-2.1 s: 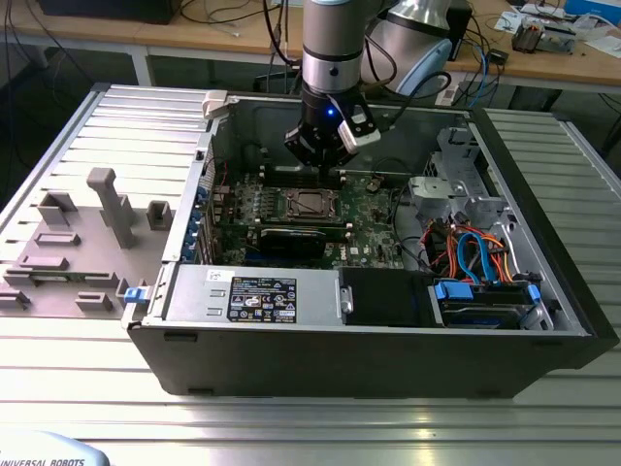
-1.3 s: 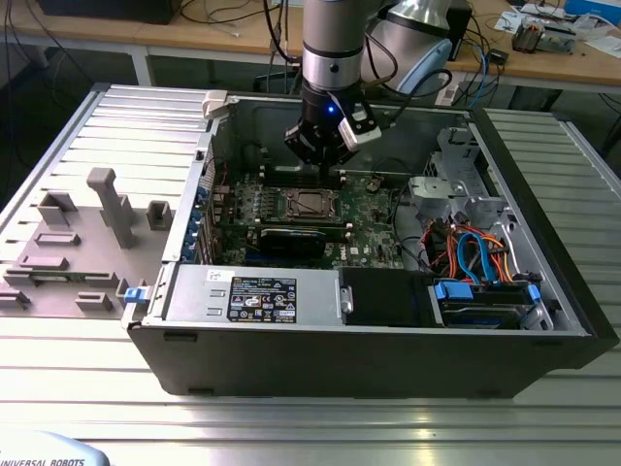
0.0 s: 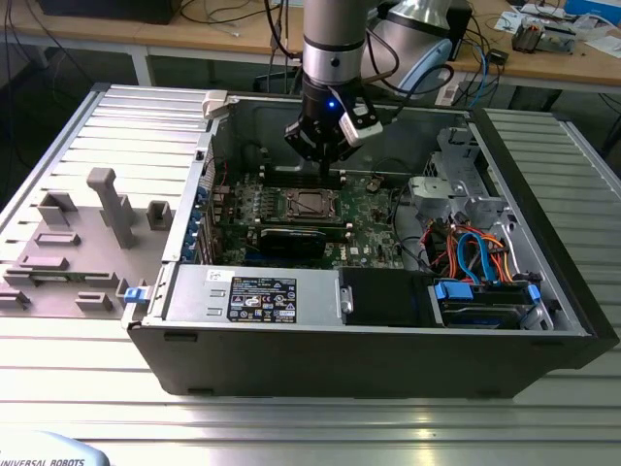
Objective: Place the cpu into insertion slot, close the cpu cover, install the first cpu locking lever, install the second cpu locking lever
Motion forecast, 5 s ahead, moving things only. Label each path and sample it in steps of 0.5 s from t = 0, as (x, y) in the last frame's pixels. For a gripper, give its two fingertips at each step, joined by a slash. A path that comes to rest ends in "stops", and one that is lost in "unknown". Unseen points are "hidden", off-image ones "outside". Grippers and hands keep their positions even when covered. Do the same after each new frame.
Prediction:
gripper: (323, 178)/(323, 178) (323, 179)/(323, 179) (323, 179)/(323, 179) (323, 177)/(323, 177) (324, 179)/(323, 179) (324, 179)/(323, 179) (324, 179)/(323, 179) (324, 182)/(323, 182) (324, 185)/(323, 185) (324, 187)/(323, 187) (323, 191)/(323, 191)

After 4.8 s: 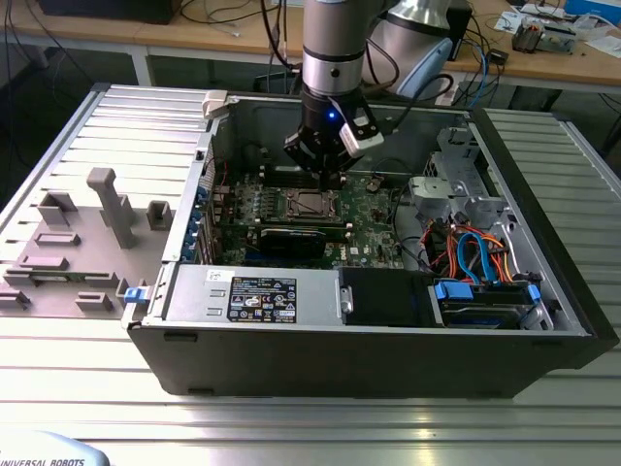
gripper: (323, 190)/(323, 190) (323, 195)/(323, 195) (324, 202)/(323, 202) (323, 203)/(323, 203) (323, 204)/(323, 204) (322, 207)/(322, 207) (321, 207)/(320, 207) (313, 208)/(312, 208) (308, 208)/(307, 208) stops

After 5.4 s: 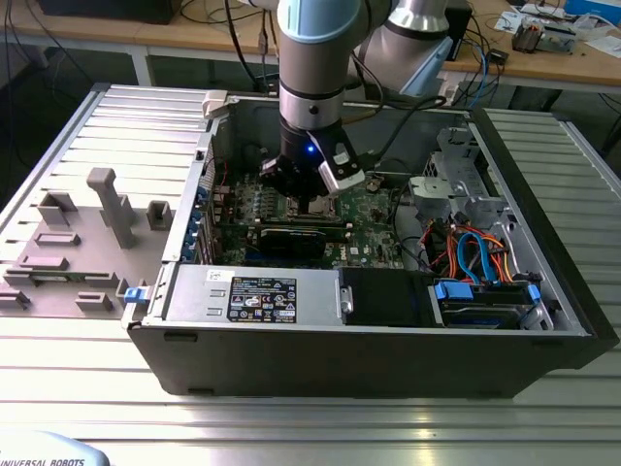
gripper: (302, 211)/(301, 211) (296, 212)/(296, 212) (296, 212)/(296, 212) (296, 212)/(296, 212) (296, 213)/(296, 213) (295, 214)/(295, 214) (294, 214)/(293, 214) (293, 215)/(292, 215) (292, 215)/(291, 215) stops

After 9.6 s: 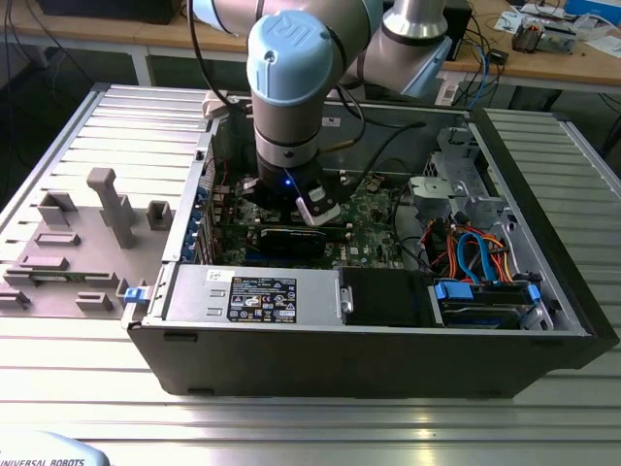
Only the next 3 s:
gripper: (287, 218)/(286, 218) (286, 217)/(286, 217) (286, 216)/(285, 216) (285, 214)/(285, 214) (286, 204)/(285, 204) (286, 199)/(285, 199) (286, 198)/(285, 198)

